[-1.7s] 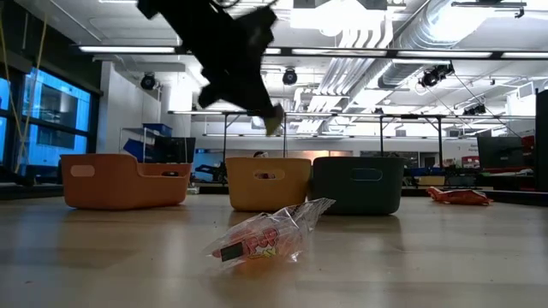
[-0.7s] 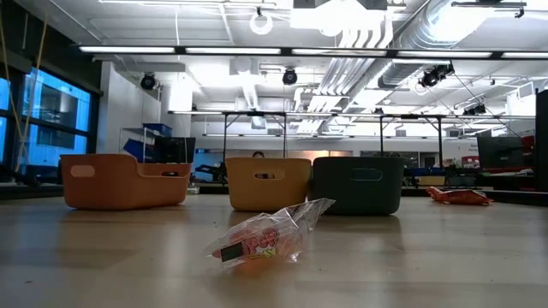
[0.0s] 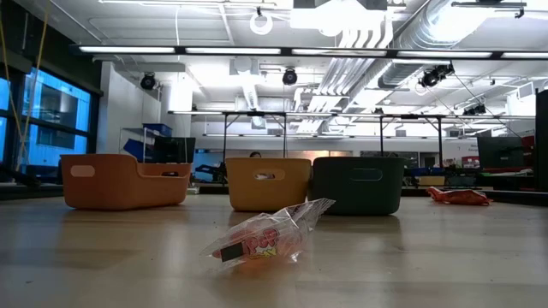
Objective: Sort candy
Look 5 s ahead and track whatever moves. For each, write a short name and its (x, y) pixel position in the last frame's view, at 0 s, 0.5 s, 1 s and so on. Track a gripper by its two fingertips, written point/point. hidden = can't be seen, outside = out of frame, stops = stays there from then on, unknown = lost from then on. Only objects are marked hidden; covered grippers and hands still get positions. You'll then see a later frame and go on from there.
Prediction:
small pinkish wrapped candy: hidden hidden (201, 47) (315, 95) hidden hidden hidden hidden hidden hidden hidden
robot's left gripper: outside outside (245, 50)/(246, 49) (338, 106)/(343, 101) (324, 99)/(339, 80) (171, 54)/(159, 6) outside outside outside outside outside

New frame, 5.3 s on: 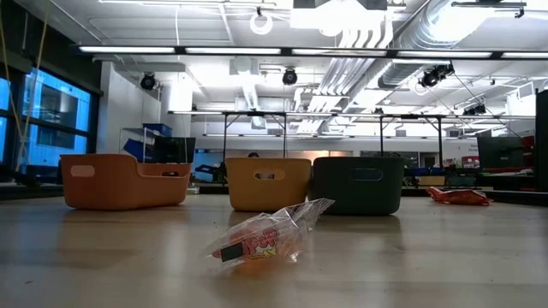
pop candy in clear wrapper: (266, 236) (266, 236) (266, 236) (266, 236) (266, 236) (266, 236) (266, 236) (259, 232) (250, 227) (279, 197) (333, 151)
robot's left gripper: outside outside (151, 32)/(151, 32) (288, 74)/(291, 70) (266, 100)/(280, 83) (229, 22)/outside (174, 60)/(166, 20) (172, 41)/outside (184, 43)/(187, 8) (185, 42)/(188, 8) outside
robot's right gripper: outside outside outside outside outside outside outside/(352, 70) (302, 127)/(297, 172) (290, 246)/(299, 250) (266, 236)/(268, 236) (365, 87)/(365, 87)

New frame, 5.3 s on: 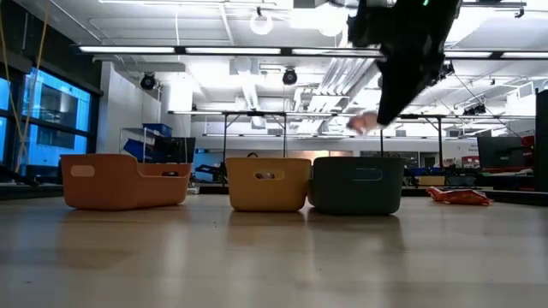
red and white candy packet: hidden hidden hidden hidden (533, 156) (271, 57) (173, 76) hidden hidden hidden hidden
robot's right gripper: (382, 126)/(383, 126) (391, 128)/(392, 131) outside outside outside/(546, 158) (233, 31)/(234, 33) (135, 67)/(141, 77) (170, 81)/(184, 97) (270, 79)/(274, 89) (329, 14)/(333, 25) outside

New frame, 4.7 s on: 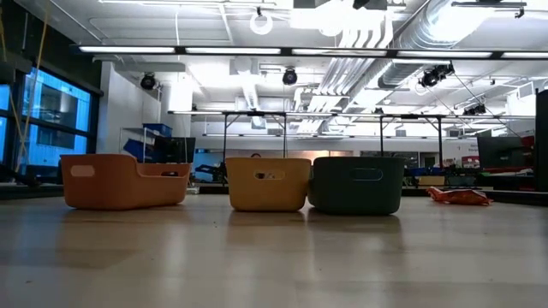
orange candy packet: hidden hidden hidden (119, 47) (137, 138) (144, 174) stops
long red candy packet: (463, 197) (463, 197) (463, 197) (463, 197) (463, 197) (463, 197) (463, 197) (461, 194) (434, 169) (311, 104) (212, 52)
robot's left gripper: outside outside outside (155, 42)/(155, 42) (181, 87)/(185, 81) outside outside outside outside outside outside
robot's right gripper: outside/(355, 10) outside outside outside outside (439, 93)/(452, 91) (453, 184)/(469, 182) (449, 209)/(459, 205) (426, 164)/(427, 164) (306, 29)/(307, 36) (183, 62)/(188, 69)

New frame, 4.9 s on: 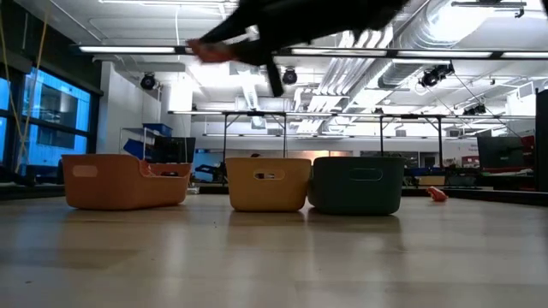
small red candy packet: (438, 194) (438, 194) (438, 194) (438, 194) (438, 194) (443, 194) (437, 191) (305, 132) (196, 106) (157, 133) hidden
robot's left gripper: outside outside outside outside (232, 56)/(241, 44) (224, 113)/(234, 101) (166, 134)/(177, 119) (163, 79)/(170, 63) (141, 105)/(148, 91) (115, 115)/(124, 101) (86, 135)/(95, 126)
robot's right gripper: (201, 46)/(204, 54) (150, 70)/(162, 88) (227, 74)/(242, 88) (360, 113)/(376, 107) (421, 168)/(439, 163) (421, 195)/(444, 196) (429, 198)/(434, 198) (303, 110)/(306, 113) (171, 102)/(174, 106) (144, 105)/(162, 125) (184, 76)/(198, 97)

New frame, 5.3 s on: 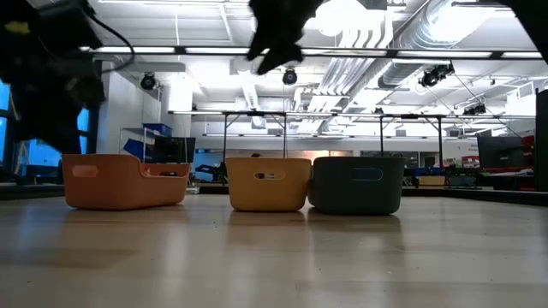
orange plastic bin: (126, 181) (130, 182) (173, 182) (173, 182) (173, 182) (173, 182) (176, 182) (179, 182) stops
robot's left gripper: (78, 159)/(79, 158) (92, 194)/(92, 194) (136, 196)/(136, 196) (134, 199)/(134, 199) (133, 199)/(133, 199) (131, 199)/(131, 199) (145, 158)/(145, 158) (134, 136)/(134, 136) stops
robot's right gripper: (247, 63)/(257, 76) (308, 34)/(316, 45) (380, 59)/(385, 74) outside outside outside (504, 174)/(504, 174) (291, 101)/(291, 101) (265, 107)/(273, 115) (455, 70)/(441, 107) outside

